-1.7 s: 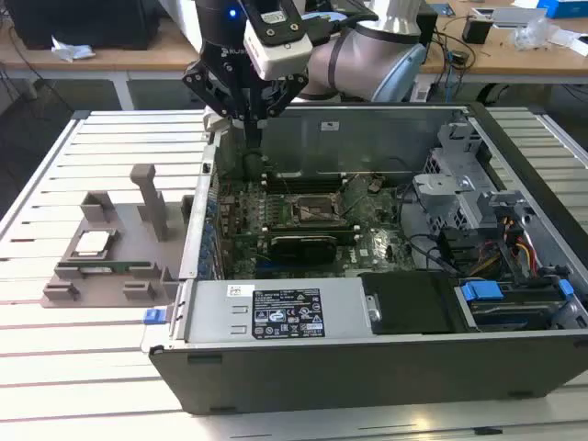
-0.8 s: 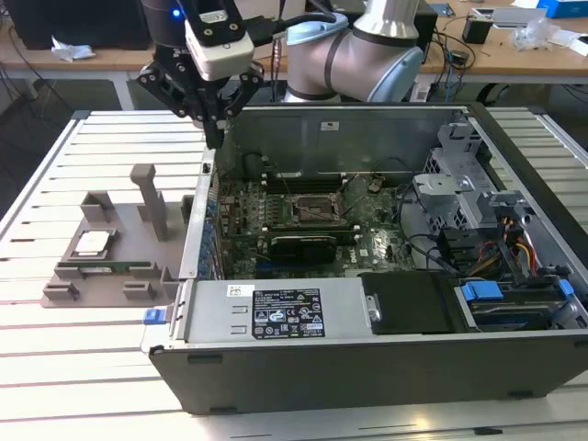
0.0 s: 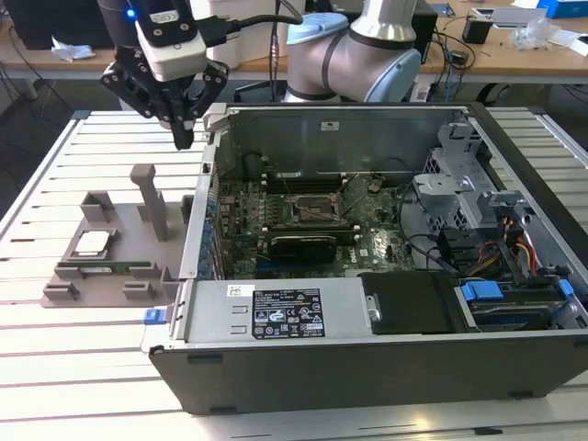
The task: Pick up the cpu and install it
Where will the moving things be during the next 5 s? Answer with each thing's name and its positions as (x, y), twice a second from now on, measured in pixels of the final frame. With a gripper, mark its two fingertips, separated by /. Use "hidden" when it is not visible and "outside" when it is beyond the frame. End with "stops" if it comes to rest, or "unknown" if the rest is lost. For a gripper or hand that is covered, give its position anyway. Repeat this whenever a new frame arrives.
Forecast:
black robot gripper: (181, 150)/(187, 149) (171, 150)/(176, 149) (161, 150)/(166, 150) (142, 150)/(147, 150) (123, 150)/(128, 150) (104, 151)/(109, 151) (88, 151)/(94, 151) (74, 152)/(79, 151) (63, 152)/(69, 151) (52, 152)/(57, 152) (39, 152)/(45, 152)

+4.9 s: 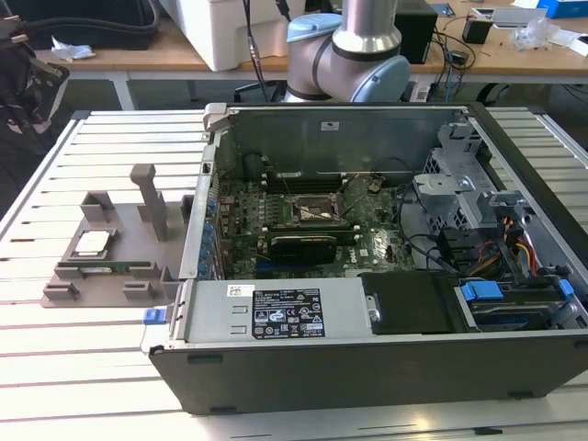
black robot gripper: (41, 152)/(47, 152) (32, 152)/(37, 152) (22, 153)/(28, 152) (14, 153)/(19, 152) (5, 153)/(11, 152) (4, 153)/(9, 152) (4, 153)/(9, 152) (2, 153)/(15, 152) (0, 152)/(25, 152) (0, 156)/(28, 155) (0, 160)/(31, 159)

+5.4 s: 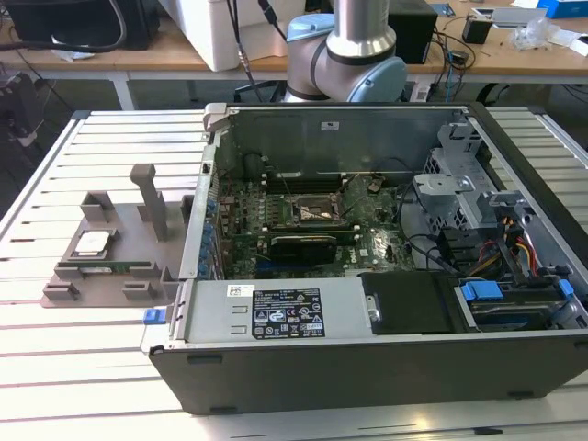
black robot gripper: (0, 164)/(34, 163) (0, 167)/(36, 166) (0, 171)/(38, 170) (0, 175)/(40, 175) (0, 178)/(42, 177) (0, 182)/(44, 181) (1, 186)/(46, 185) (4, 189)/(48, 188) (7, 192)/(51, 191) (10, 194)/(53, 194) (13, 198)/(56, 196)

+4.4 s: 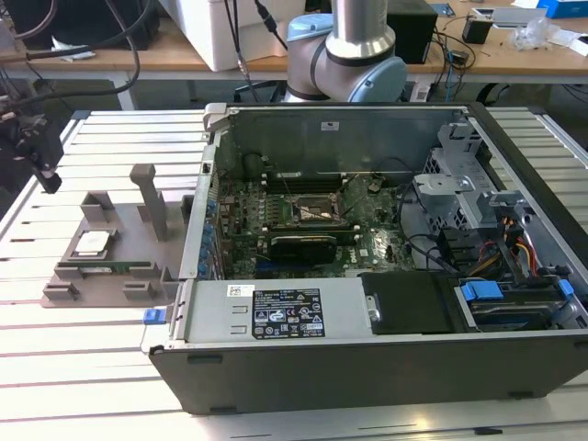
black robot gripper: (9, 194)/(52, 193) (12, 197)/(55, 196) (16, 200)/(58, 199) (19, 203)/(61, 201) (22, 206)/(64, 204) (26, 208)/(67, 206) (30, 210)/(70, 208) (33, 213)/(73, 212) (36, 216)/(75, 215) (38, 220)/(77, 218) (40, 222)/(79, 220)

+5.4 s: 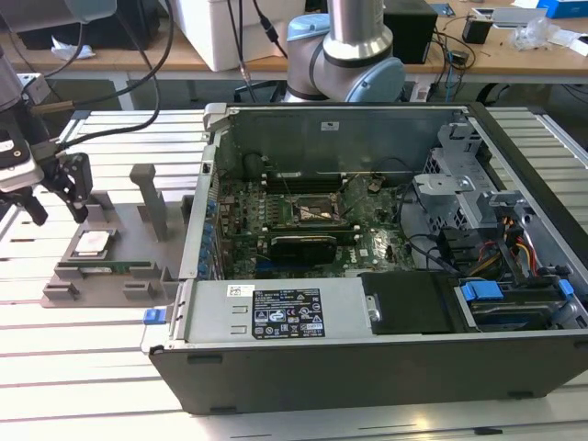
black robot gripper: (42, 224)/(81, 222) (45, 227)/(83, 225) (47, 230)/(85, 228) (50, 233)/(87, 232) (52, 236)/(89, 235) (57, 239)/(93, 237) (63, 241)/(98, 239) (69, 243)/(103, 242) (72, 245)/(106, 243) stops

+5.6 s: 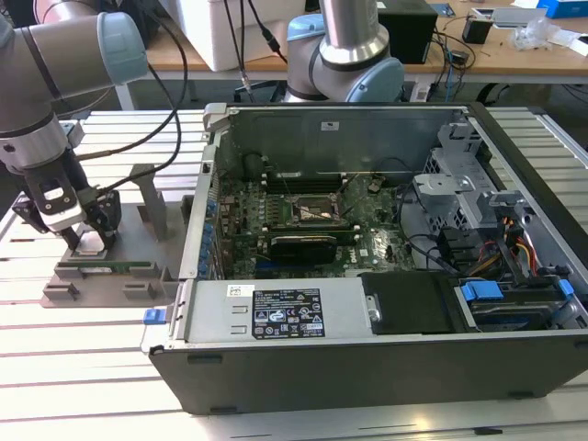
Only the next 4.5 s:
square silver CPU: (92, 242) (92, 242) (93, 242) (93, 242) (92, 240) (88, 234) (82, 227) (79, 222) (76, 217) (73, 212)
black robot gripper: (75, 249)/(108, 248) (75, 249)/(108, 248) (76, 250)/(108, 249) (76, 250)/(108, 249) (75, 249)/(108, 248) (72, 242)/(105, 241) (66, 233)/(99, 232) (63, 228)/(97, 227) (60, 223)/(94, 222) (57, 219)/(92, 218)

